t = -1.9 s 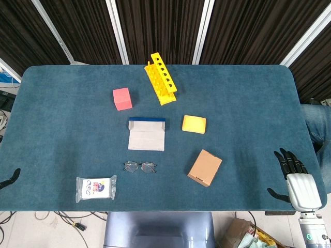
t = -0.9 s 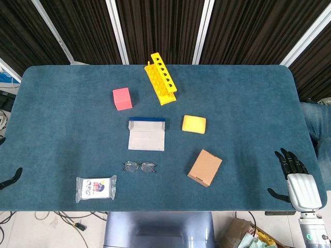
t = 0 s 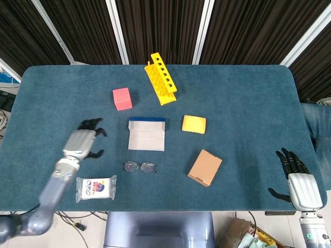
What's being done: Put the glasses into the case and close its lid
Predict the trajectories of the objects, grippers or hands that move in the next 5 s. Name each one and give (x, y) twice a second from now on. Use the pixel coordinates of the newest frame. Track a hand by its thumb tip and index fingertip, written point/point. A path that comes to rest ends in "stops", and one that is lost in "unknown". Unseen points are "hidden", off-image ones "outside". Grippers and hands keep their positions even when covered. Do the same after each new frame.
wire-frame glasses: (140, 167) (140, 167) (140, 167) (140, 167) (140, 167) (140, 167) (140, 167) (138, 166) (139, 157) (141, 143) (143, 135)
left robot hand: (103, 150)/(107, 136) (132, 157)/(133, 147) (138, 162)/(140, 153) (140, 165)/(141, 159) (140, 166)/(140, 162) (140, 166)/(141, 163) (140, 166)/(141, 163) (137, 165)/(138, 162) (138, 158)/(140, 154) (140, 145)/(142, 140) (142, 138)/(143, 133)

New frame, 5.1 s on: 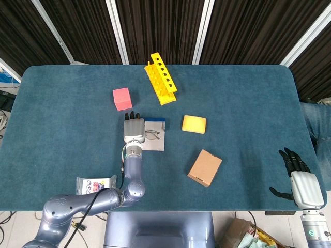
left robot hand: (142, 137)/(143, 132) (145, 134)/(146, 128) (146, 133)/(146, 128) (146, 132)/(146, 127) (146, 133)/(146, 127) (147, 131)/(149, 112) (148, 142)/(150, 123) (143, 152)/(147, 132) (145, 149)/(148, 130) (145, 148)/(147, 128) (145, 147)/(146, 127)

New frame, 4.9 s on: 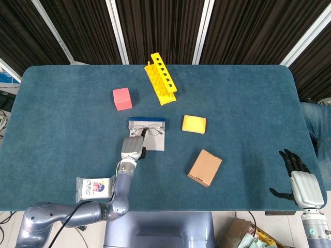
wire-frame glasses: (147, 130) (145, 127) (145, 125) stops
left robot hand: (145, 147)/(146, 128) (143, 144)/(144, 125) (142, 141)/(144, 122) (144, 139)/(145, 121) (143, 144)/(145, 125) (139, 152)/(144, 127) (138, 155)/(145, 129) (140, 153)/(147, 130) (142, 151)/(148, 131) (143, 149)/(148, 131) (144, 148)/(148, 131)

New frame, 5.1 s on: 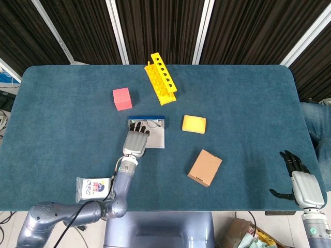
wire-frame glasses: (145, 123) (146, 121) (146, 119) (146, 119) (146, 119) (146, 119) (146, 120) (145, 125) (143, 132) (142, 134) hidden
blue folding glasses case: (146, 132) (147, 128) (147, 124) (147, 123) (147, 123) (147, 123) (147, 123) (146, 126) (144, 132) stops
left robot hand: (144, 148)/(148, 131) (144, 143)/(148, 130) (145, 136)/(149, 123) (144, 134)/(148, 123) (143, 134)/(147, 123) (143, 133)/(146, 123) (142, 133)/(145, 123) (138, 135)/(141, 124) (135, 138)/(135, 125) (137, 134)/(134, 118) (140, 130)/(137, 113)

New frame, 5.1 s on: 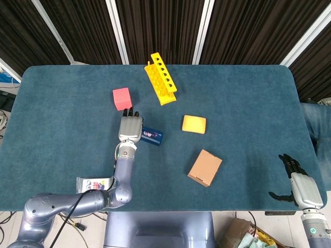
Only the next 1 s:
left robot hand: (141, 130)/(138, 113) (139, 130)/(141, 105) (137, 132)/(140, 104)

